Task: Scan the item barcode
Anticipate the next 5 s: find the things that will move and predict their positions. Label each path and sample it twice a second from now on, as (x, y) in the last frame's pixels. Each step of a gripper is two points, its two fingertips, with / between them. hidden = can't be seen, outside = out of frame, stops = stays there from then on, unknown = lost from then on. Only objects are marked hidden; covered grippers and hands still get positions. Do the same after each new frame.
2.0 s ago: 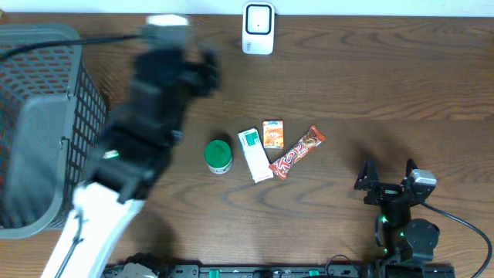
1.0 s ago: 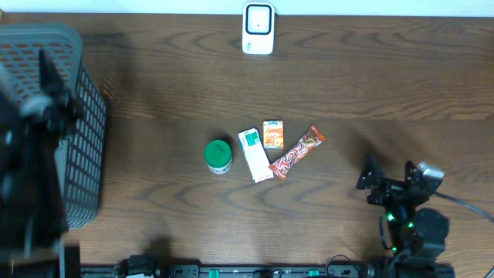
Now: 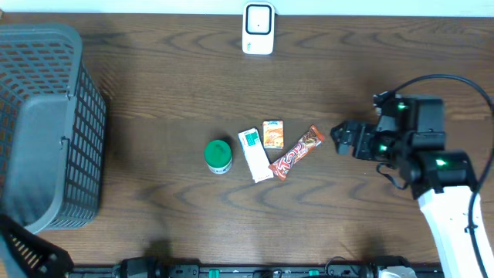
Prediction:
red candy bar: (297, 152) (297, 152) (297, 152) (297, 152) (298, 151) (299, 150) (298, 147) (286, 149) (274, 147) (265, 146) (258, 146)
robot's left gripper: outside/(1, 210) outside/(43, 172) (50, 159)/(96, 142) (55, 158)/(100, 142) (56, 158)/(100, 142) (58, 160)/(102, 144) (59, 160)/(103, 144) (59, 160)/(103, 145) (61, 162)/(105, 146) (67, 152)/(109, 137) (95, 149)/(133, 139)
robot's right gripper: (329, 132)/(364, 138) (281, 166)/(317, 153) (286, 173)/(318, 154) (283, 186)/(309, 162) (285, 177)/(305, 152) (286, 172)/(296, 158) (291, 168)/(291, 168) (270, 168)/(270, 168) (270, 162)/(270, 162) (268, 158)/(268, 158) (265, 157)/(265, 157)

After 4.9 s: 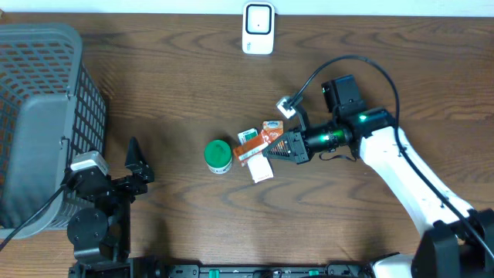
red candy bar: (257, 144) (264, 151) (272, 156) (279, 160) (284, 162) stops
long white and green box: (255, 155) (259, 154) (262, 152) (265, 150) stops
robot's left gripper: (95, 149)/(133, 139) (96, 149)/(134, 139) (97, 150)/(134, 140) (97, 150)/(134, 140) (97, 150)/(134, 140) (105, 161)/(141, 151) (108, 167)/(143, 157) (122, 204)/(155, 192) (125, 215)/(158, 203) stops
robot's right gripper: (264, 152)/(264, 152) (276, 153)/(276, 153) (294, 155)/(294, 155) (319, 158)/(332, 158) (319, 157)/(330, 157) (309, 121)/(333, 105) (283, 149)/(294, 122) (282, 162)/(289, 143) (278, 165)/(284, 147) (279, 167)/(284, 153) (281, 167)/(283, 160)

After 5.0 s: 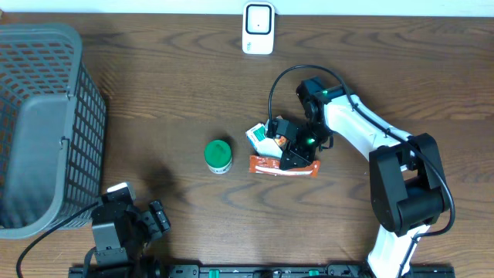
red candy bar: (284, 166) (282, 166) (280, 169) (281, 180) (282, 183) (284, 190) (280, 167) (276, 137) (283, 112) (282, 104) (264, 52)
robot's right gripper: (281, 167)/(283, 160) (279, 163)/(279, 163) (271, 148)/(278, 142) (269, 178)/(279, 167) (273, 187)/(284, 173) (279, 193)/(282, 189) (276, 192)/(276, 192) (270, 135)/(270, 135) (280, 108)/(280, 108) (279, 100)/(279, 100) (271, 58)/(271, 58)

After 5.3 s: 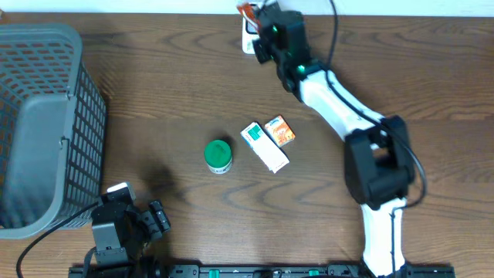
red candy bar: (254, 21) (239, 15) (244, 25) hidden hidden (451, 105) (473, 162) (484, 176) (487, 180) stops
robot's right gripper: (259, 26)/(259, 26) (237, 15)/(237, 15) (239, 22)/(239, 22) (248, 32)/(248, 32) (328, 36)/(328, 36) (463, 100)/(463, 100) (478, 158)/(489, 165) (445, 83)/(476, 110) (309, 105)/(343, 112) (276, 116)/(308, 131) (278, 118)/(304, 144)

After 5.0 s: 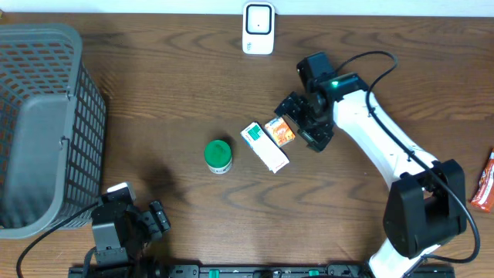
small orange box: (279, 130) (279, 130) (278, 132) (293, 128) (311, 120) (315, 118) (314, 119) (315, 121) (319, 130) (322, 137) (325, 138)
robot's right gripper: (278, 118)/(304, 144) (269, 119)/(293, 143) (266, 125)/(286, 144) (280, 129)/(300, 139) (300, 114)/(335, 112) (312, 90)/(312, 90) (311, 88)/(311, 88) (305, 115)/(305, 115) (316, 138)/(316, 138) (278, 141)/(278, 141) (297, 141)/(297, 141)

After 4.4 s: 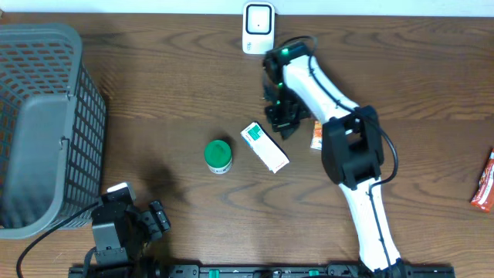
small orange box: (322, 137) (324, 137) (326, 138) (337, 134) (335, 133) (334, 133) (332, 130) (317, 124) (304, 122) stops
robot's right gripper: (282, 139)/(282, 139) (295, 141)/(295, 141) (313, 146)/(313, 146) (327, 145)/(327, 145) (325, 123)/(326, 123) (357, 146)/(357, 146) (347, 146)/(347, 146) (336, 130)/(336, 130) (318, 135)/(318, 135) (302, 107)/(338, 115) (289, 105)/(323, 113)

